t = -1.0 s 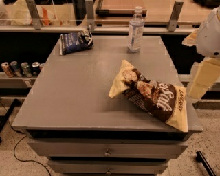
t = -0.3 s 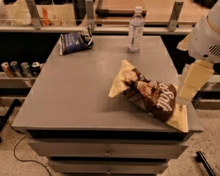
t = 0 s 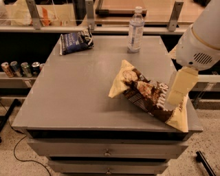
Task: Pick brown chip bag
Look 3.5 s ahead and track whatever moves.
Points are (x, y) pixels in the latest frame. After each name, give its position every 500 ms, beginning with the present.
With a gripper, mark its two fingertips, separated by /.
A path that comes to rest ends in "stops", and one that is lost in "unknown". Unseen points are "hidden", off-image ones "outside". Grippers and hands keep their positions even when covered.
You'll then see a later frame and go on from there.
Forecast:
brown chip bag: (153, 97) (153, 97) (152, 97) (152, 93) (155, 87) (161, 70) (168, 57) (172, 51)
robot gripper with yellow fingers: (169, 108)/(169, 56) (147, 110)/(152, 67) (134, 108)/(140, 74) (136, 98)/(140, 85) (140, 89)/(143, 80) (146, 72)/(149, 64) (151, 60)/(154, 52) (154, 54)/(157, 46)

